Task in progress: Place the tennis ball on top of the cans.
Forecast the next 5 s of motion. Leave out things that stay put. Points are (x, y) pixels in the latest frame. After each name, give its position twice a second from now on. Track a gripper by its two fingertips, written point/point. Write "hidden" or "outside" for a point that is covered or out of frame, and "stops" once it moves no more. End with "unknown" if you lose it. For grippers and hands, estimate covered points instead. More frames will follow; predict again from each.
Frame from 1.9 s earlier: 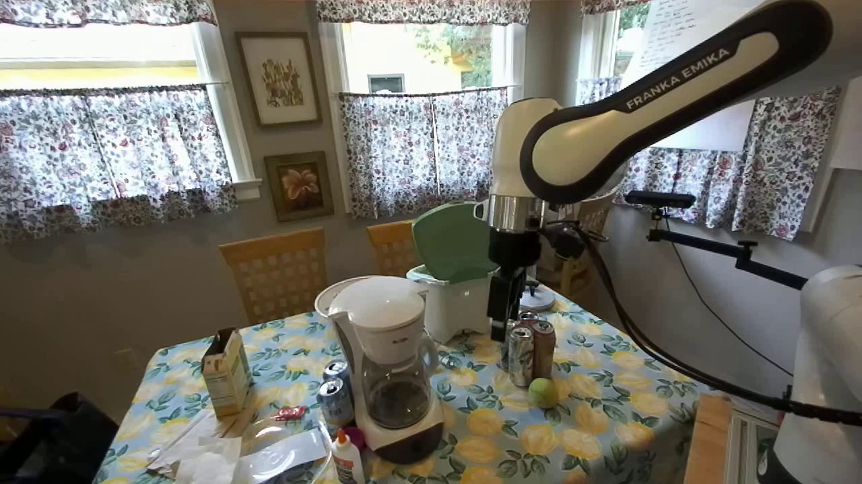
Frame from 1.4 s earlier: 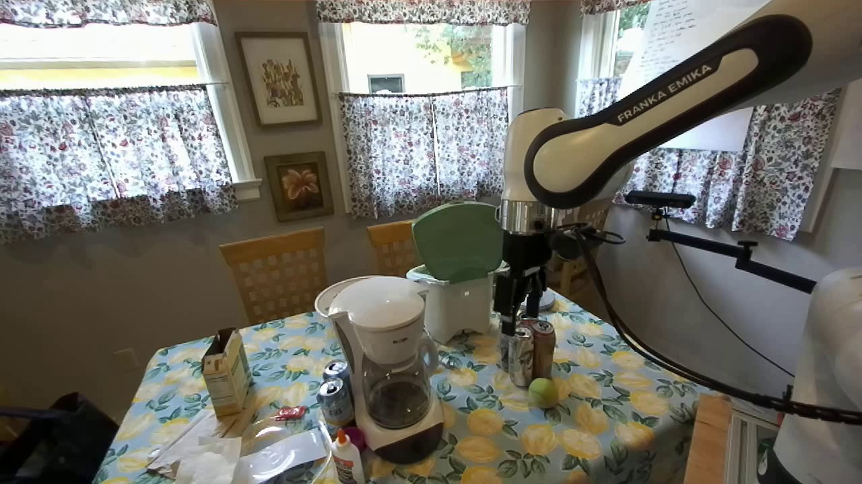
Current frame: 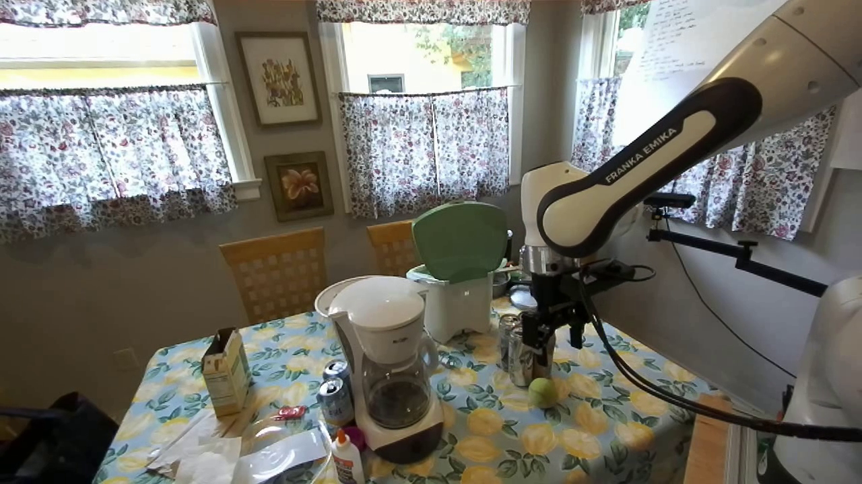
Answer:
yellow-green tennis ball: (543, 393) (543, 393) (543, 393) (543, 393) (543, 393) (543, 393) (543, 393) (543, 393) (543, 393) (542, 391) (537, 374)
gripper: (576, 346)/(544, 363) (584, 356)/(549, 372) (595, 358)/(561, 376) (579, 359)/(546, 374) (582, 347)/(549, 363) (565, 355)/(533, 368) (557, 374)/(529, 388) (549, 378)/(531, 389) (550, 375)/(529, 389) (555, 381)/(536, 398) (549, 381)/(535, 397)

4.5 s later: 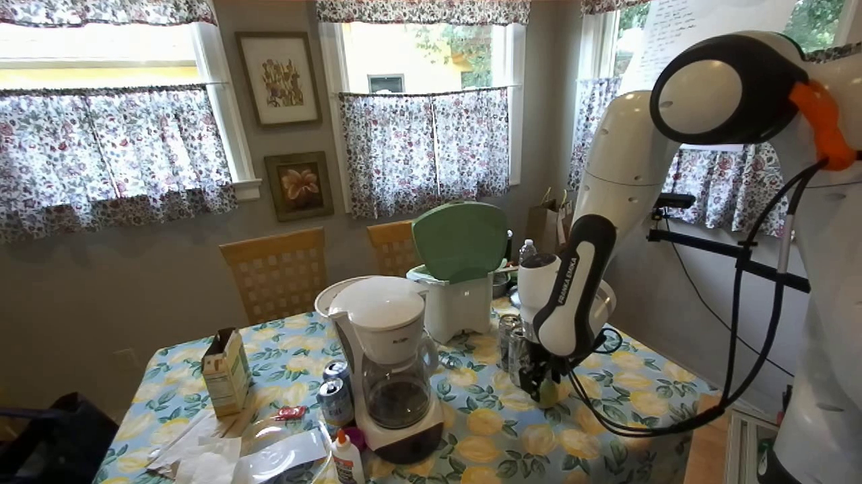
yellow-green tennis ball: (543, 393) (537, 376) (532, 359) (531, 338) (538, 308) (546, 277) (543, 262) (539, 257) (536, 253) (535, 264) (529, 311)
gripper: (555, 380)/(535, 398) (550, 382)/(536, 397) (538, 361)/(526, 378) (535, 328)/(520, 345) (548, 299)/(531, 313) (559, 267)/(540, 278) (554, 252)/(534, 261) (548, 247)/(529, 256) (545, 245)/(526, 254) stops

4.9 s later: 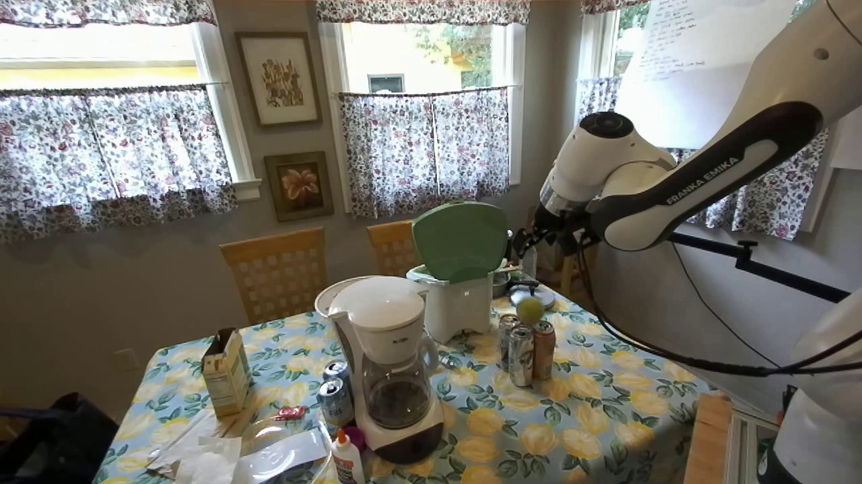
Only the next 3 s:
gripper: (547, 243)/(520, 255) (549, 241)/(519, 255) (549, 241)/(519, 255) (548, 241)/(519, 255) (539, 258)/(511, 270) (545, 264)/(516, 275) (550, 259)/(521, 270)

